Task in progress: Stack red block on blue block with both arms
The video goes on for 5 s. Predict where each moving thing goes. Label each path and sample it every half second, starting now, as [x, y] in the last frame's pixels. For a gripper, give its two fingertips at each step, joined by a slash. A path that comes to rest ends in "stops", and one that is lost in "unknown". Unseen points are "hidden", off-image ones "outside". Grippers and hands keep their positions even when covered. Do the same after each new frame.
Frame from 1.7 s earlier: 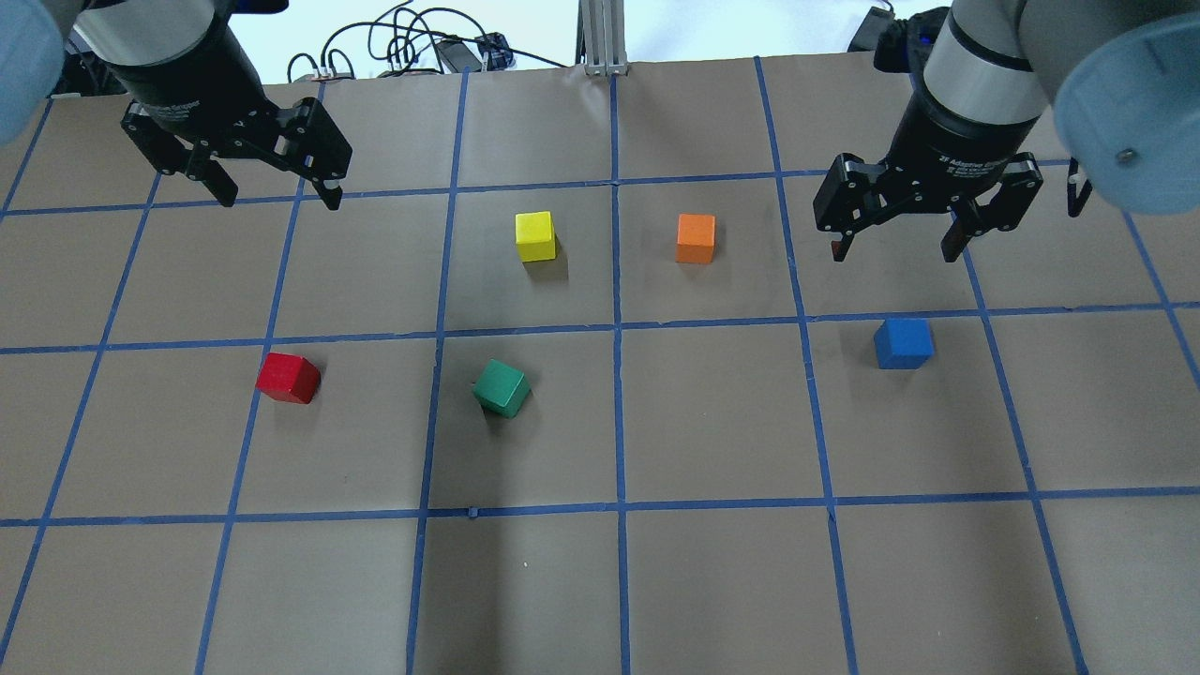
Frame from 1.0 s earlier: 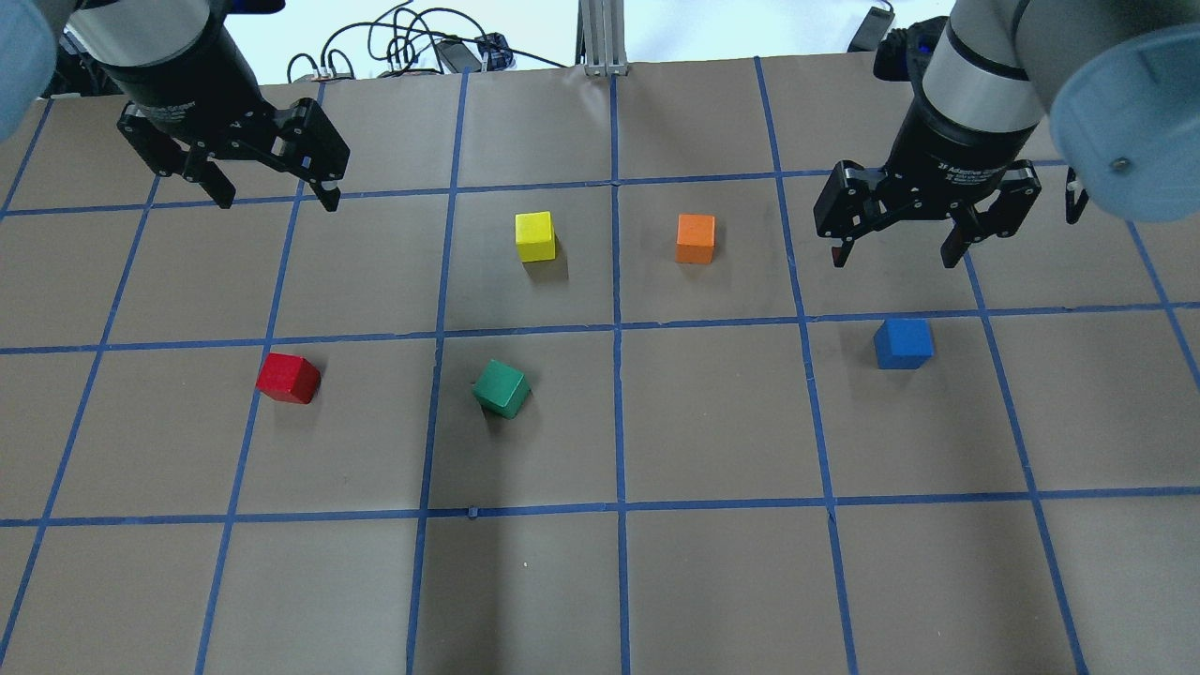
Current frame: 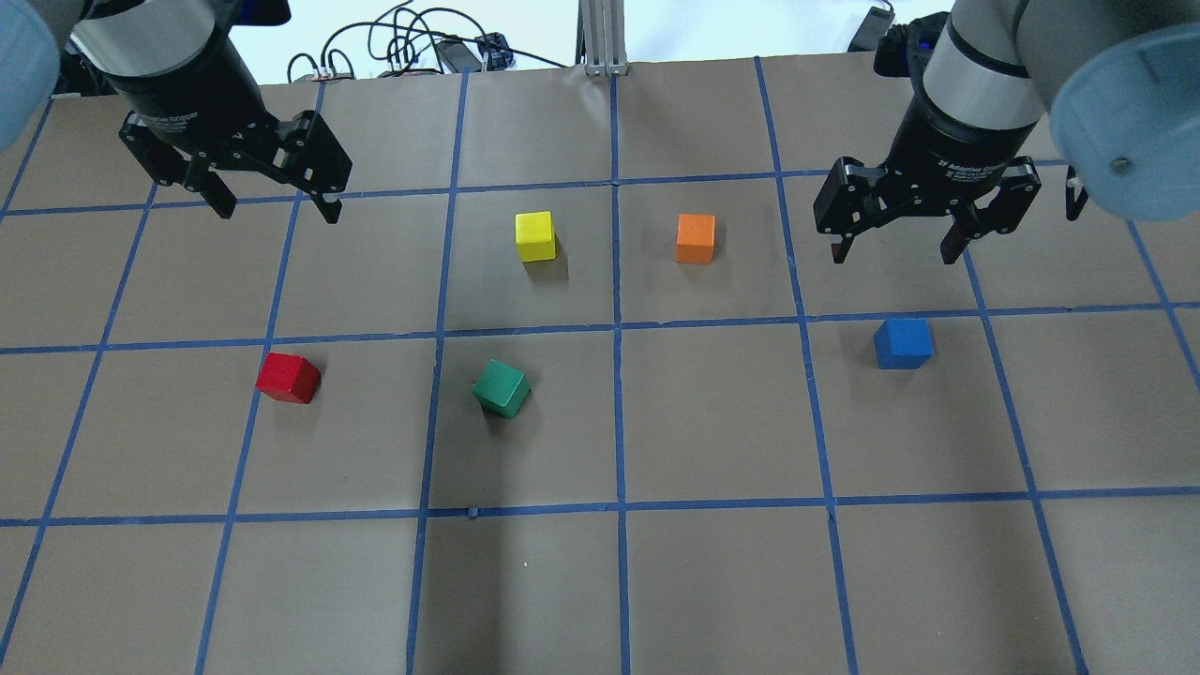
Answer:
red block: [289, 379] [289, 379] [289, 379] [289, 379] [289, 379] [289, 379] [286, 373] [313, 335] [409, 302] [552, 300] [600, 309]
robot's left gripper: [235, 211]/[333, 215] [234, 219]/[328, 223] [195, 285]/[276, 284] [236, 353]/[305, 359] [242, 370]/[305, 381] [251, 372]/[311, 384] [267, 374]/[311, 379] [279, 335]/[317, 338] [398, 287]/[438, 288] [534, 298]/[574, 298] [591, 307]/[629, 306]
robot's right gripper: [841, 254]/[941, 255] [841, 255]/[941, 256] [841, 256]/[942, 258] [843, 259]/[944, 261] [842, 260]/[944, 261] [843, 260]/[945, 261] [843, 262]/[944, 263] [850, 259]/[952, 258] [865, 266]/[968, 262] [878, 271]/[982, 265] [878, 272]/[982, 265]

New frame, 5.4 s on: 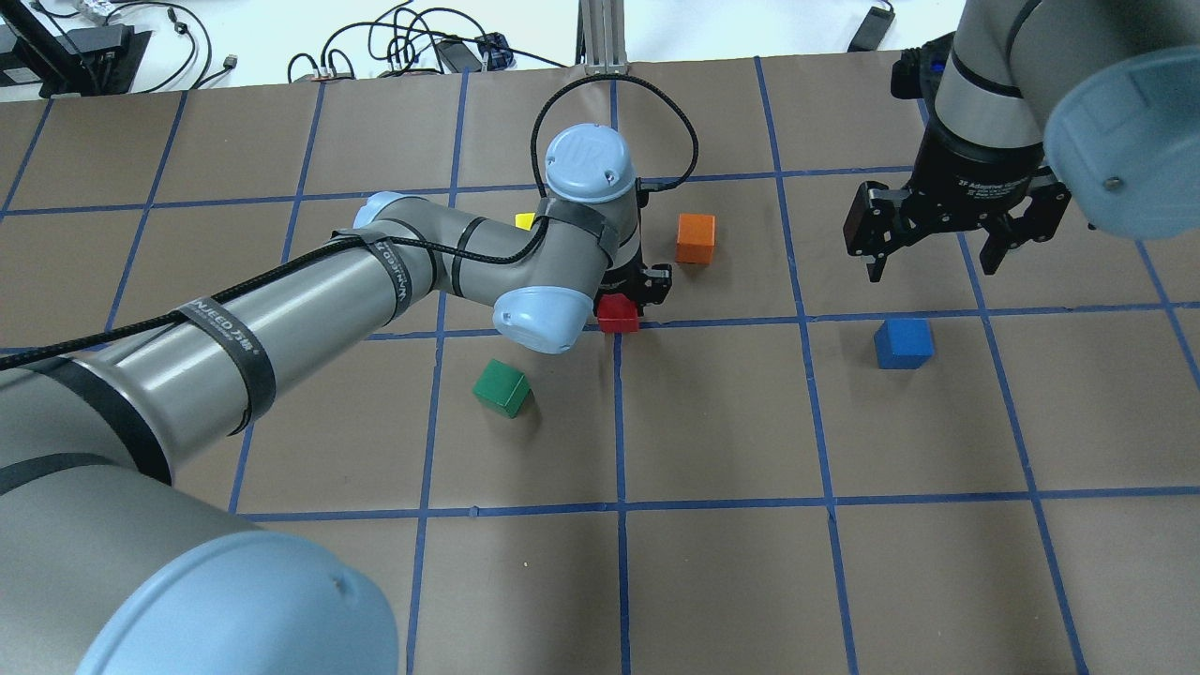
red block: [619, 309] [619, 303] [619, 300] [619, 300] [619, 300] [619, 300] [619, 300] [619, 300] [619, 300] [619, 300] [650, 276]
robot's left gripper: [597, 307]/[634, 306] [587, 290]/[634, 289] [521, 254]/[592, 249] [348, 191]/[432, 193] [245, 167]/[339, 174] [250, 177]/[343, 185] [254, 192]/[347, 199] [254, 193]/[347, 200] [254, 191]/[347, 198] [255, 180]/[347, 188] [246, 177]/[339, 185]
robot's right gripper: [876, 274]/[979, 267] [870, 276]/[972, 268] [864, 280]/[963, 273] [797, 249]/[885, 241] [680, 249]/[754, 231] [615, 288]/[683, 265] [594, 303]/[657, 280] [589, 299]/[650, 278] [590, 305]/[651, 283] [595, 309]/[648, 290] [608, 300]/[643, 288]

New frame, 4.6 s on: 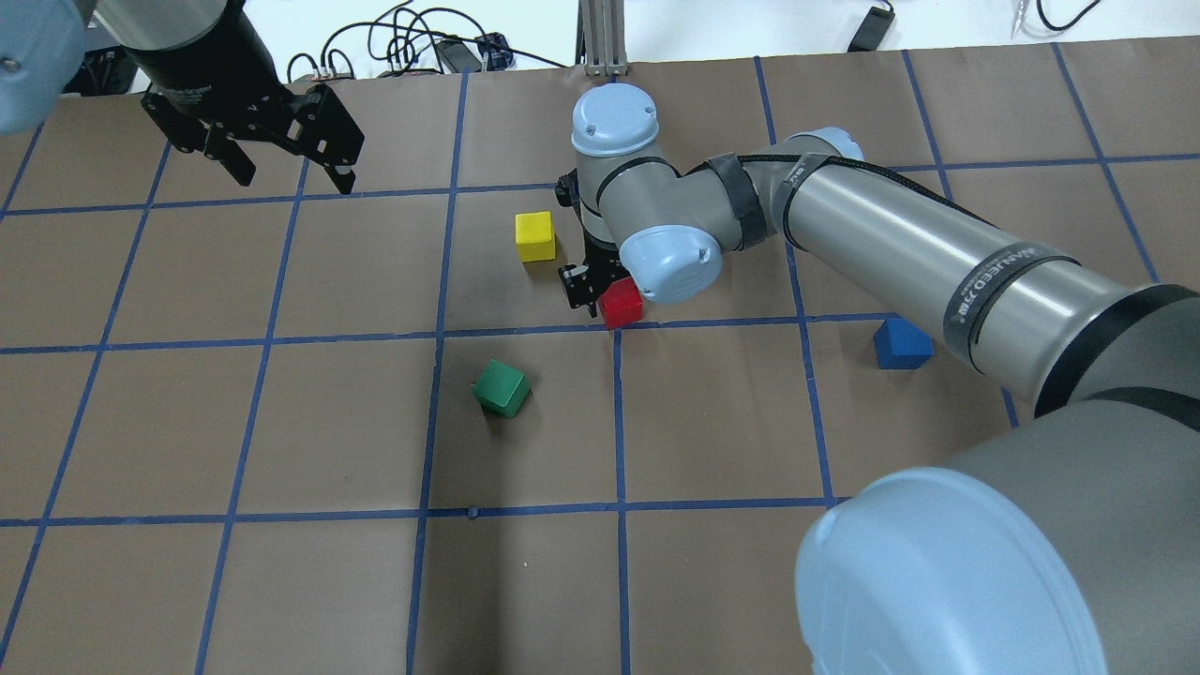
red block: [619, 300] [658, 270] [737, 237] [870, 232] [935, 259] [931, 280] [928, 301] [926, 317] [924, 322] stops
robot's right gripper: [598, 308]/[646, 291] [610, 294]/[646, 282] [716, 233]/[758, 227] [860, 227]/[908, 223] [930, 260]/[977, 256] [920, 293]/[965, 289] [912, 306]/[956, 302] [908, 318]/[952, 315] [907, 320]/[951, 317] [902, 323]/[957, 319] [908, 297]/[985, 291]

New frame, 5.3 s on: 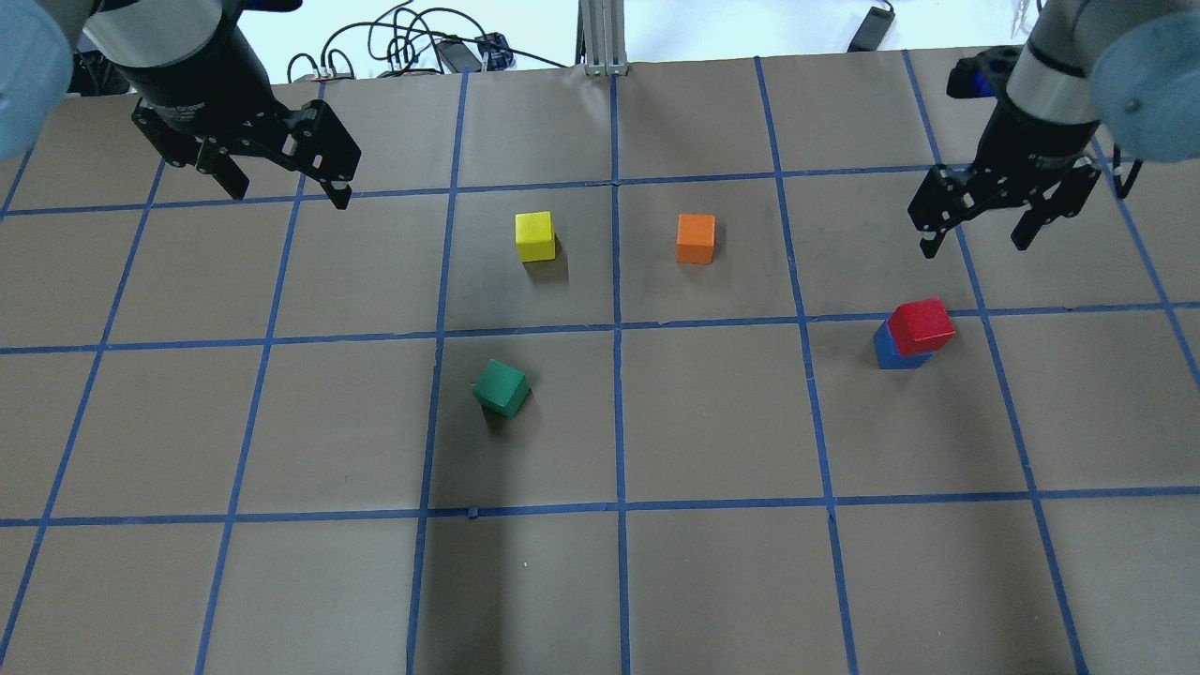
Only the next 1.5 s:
robot's right gripper: [929, 248]/[1015, 240] [887, 210]/[978, 194] [851, 214]/[946, 205] [838, 220]/[937, 217]

